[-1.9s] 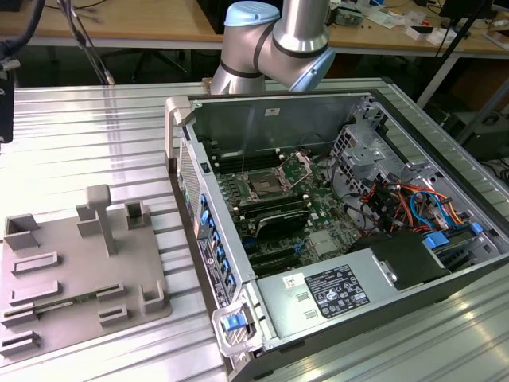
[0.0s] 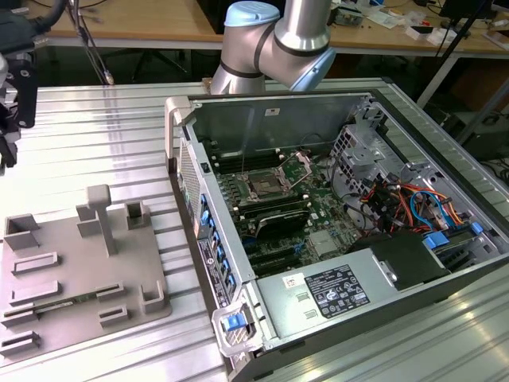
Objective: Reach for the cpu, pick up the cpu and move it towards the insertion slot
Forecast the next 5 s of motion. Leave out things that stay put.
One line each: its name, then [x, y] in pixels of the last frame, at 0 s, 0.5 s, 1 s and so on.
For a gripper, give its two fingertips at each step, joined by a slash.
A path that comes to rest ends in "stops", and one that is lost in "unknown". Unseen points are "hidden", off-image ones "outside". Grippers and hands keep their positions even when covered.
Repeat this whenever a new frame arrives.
gripper: [9, 174]/outside [13, 174]/outside [16, 173]/outside [19, 173]/outside [25, 173]/outside [29, 172]/outside [34, 172]/outside [37, 171]/outside stops

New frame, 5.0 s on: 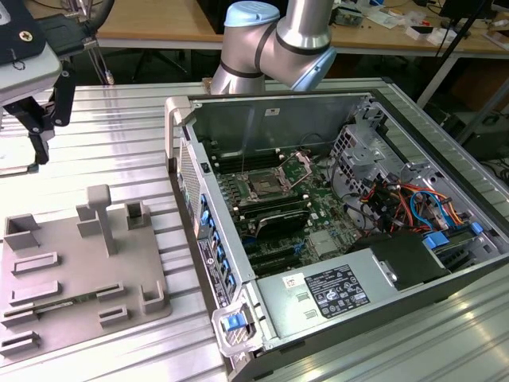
square silver CPU chip: [6, 157] [12, 156] [18, 156] [25, 155] [32, 154] [39, 154] [45, 153] [52, 153] [58, 153] [64, 152] [70, 151]
gripper: [40, 171]/outside [47, 170]/outside [51, 169]/outside [56, 169]/[2, 177] [61, 168]/[8, 176] [67, 168]/[14, 175] [74, 167]/[21, 174] [79, 166]/[27, 174] [85, 166]/[34, 173] [90, 165]/[40, 172] [95, 164]/[45, 171]

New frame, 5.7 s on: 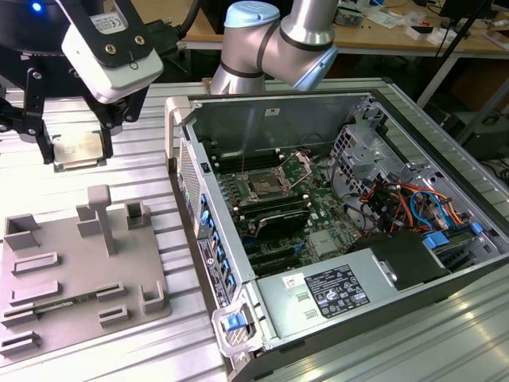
square silver CPU chip: [78, 150] [85, 150] [91, 149] [96, 149] [106, 148] [112, 148] [115, 147] [115, 147] [117, 147] [122, 147] [126, 146]
gripper: [103, 163]/[54, 170] [107, 163]/[59, 170] [114, 162]/[66, 169] [119, 162]/[71, 168] [126, 161]/[80, 168] [135, 160]/[89, 167] [136, 160]/[91, 167] [136, 160]/[91, 167] [138, 160]/[93, 166] [142, 159]/[97, 166] [146, 159]/[102, 165]

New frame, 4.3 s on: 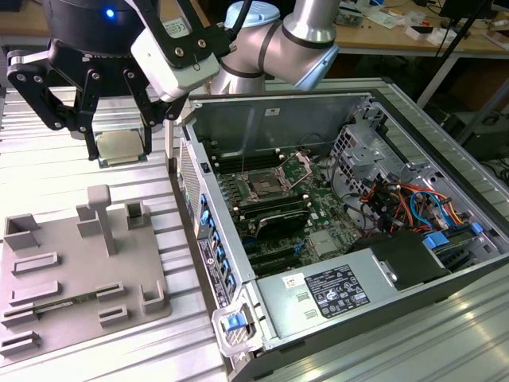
square silver CPU chip: [120, 147] [125, 147] [128, 146] [131, 146] [134, 146] [138, 146] [139, 145] [141, 145] [147, 144] [155, 144] [164, 143]
gripper: [140, 160]/[95, 166] [144, 159]/[100, 165] [148, 159]/[104, 165] [150, 158]/[106, 165] [153, 158]/[109, 164] [157, 157]/[113, 164] [159, 157]/[116, 163] [159, 157]/[116, 163] [163, 157]/[120, 163] [172, 156]/[130, 161] [180, 155]/[139, 160]

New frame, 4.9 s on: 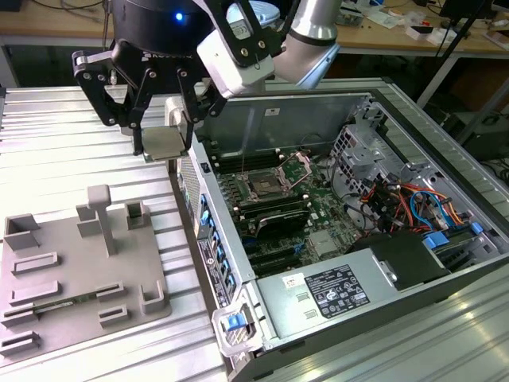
square silver CPU chip: [163, 143] [170, 143] [176, 142] [180, 142] [182, 141] [184, 141] [186, 141] [192, 140] [199, 140] [205, 140] [210, 140]
gripper: [178, 155]/[137, 161] [185, 154]/[144, 160] [192, 153]/[152, 159] [194, 153]/[154, 158] [194, 153]/[155, 158] [197, 152]/[158, 158] [201, 152]/[162, 157] [205, 151]/[166, 157] [211, 151]/[174, 156] [218, 151]/[181, 157] [222, 152]/[186, 157]

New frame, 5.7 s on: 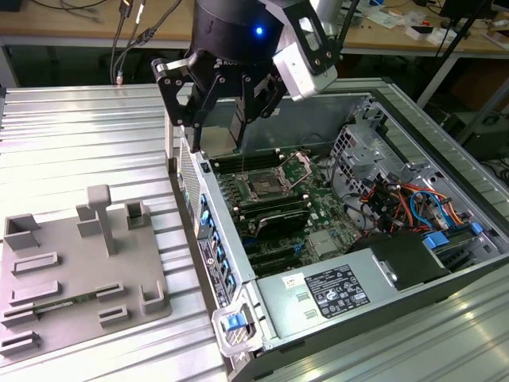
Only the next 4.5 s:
square silver CPU chip: [216, 141] [220, 141] [224, 141] [230, 141] [235, 141] [240, 141] [244, 142] stops
gripper: [227, 152]/[191, 157] [231, 152]/[196, 157] [235, 152]/[200, 157] [240, 151]/[205, 157] [245, 151]/[211, 156] [251, 151]/[218, 156] [254, 152]/[222, 157] stops

